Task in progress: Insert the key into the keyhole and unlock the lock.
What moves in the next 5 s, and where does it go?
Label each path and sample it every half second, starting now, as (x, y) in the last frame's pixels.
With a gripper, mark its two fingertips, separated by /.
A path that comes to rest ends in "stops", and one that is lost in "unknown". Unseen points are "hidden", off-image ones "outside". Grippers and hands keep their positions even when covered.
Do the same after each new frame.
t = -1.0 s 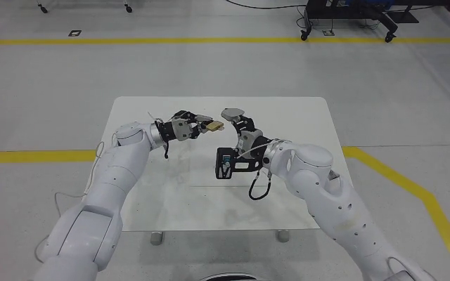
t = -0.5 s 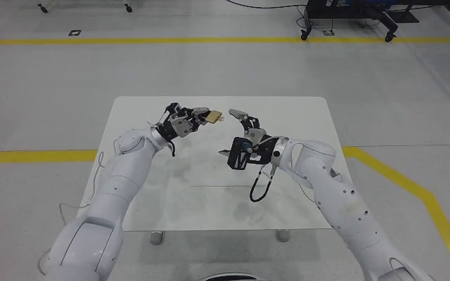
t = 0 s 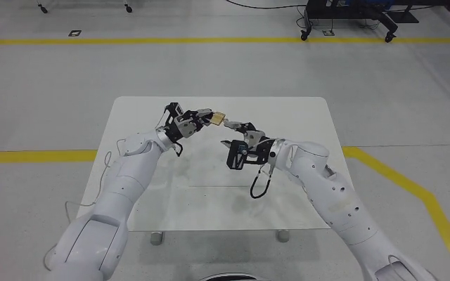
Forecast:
brass padlock: (214, 117) (215, 121) (216, 122) (215, 123) (215, 123) (215, 122) (214, 122) (215, 121) (215, 125) (217, 138) (226, 153)
small metal key: (224, 121) (225, 125) (225, 126) (224, 128) (225, 127) (225, 126) (225, 126) (226, 124) (224, 129) (222, 146) (228, 162)
robot's left gripper: (211, 109)/(211, 109) (212, 113)/(212, 112) (213, 114)/(213, 113) (213, 115)/(213, 114) (212, 114)/(212, 113) (210, 113)/(210, 113) (212, 113)/(211, 112) (212, 112)/(211, 111) (212, 113)/(212, 113) (219, 133)/(219, 133) (231, 155)/(232, 155)
robot's right gripper: (222, 144)/(227, 121) (226, 134)/(228, 123) (225, 132)/(226, 125) (223, 130)/(223, 130) (223, 128)/(223, 128) (223, 127)/(223, 127) (224, 127)/(224, 127) (226, 124)/(226, 124) (224, 133)/(231, 114) (246, 127)/(265, 91) (246, 127)/(265, 91)

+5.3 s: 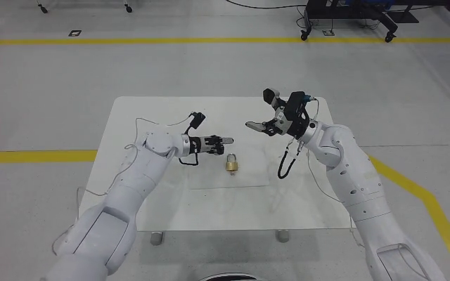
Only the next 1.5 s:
robot's left gripper: (223, 147)/(233, 138) (172, 110)/(188, 109) (156, 101)/(175, 105) (141, 95)/(171, 101)
robot's right gripper: (246, 127)/(265, 91) (246, 127)/(265, 91) (246, 127)/(265, 91) (271, 107)/(295, 81)

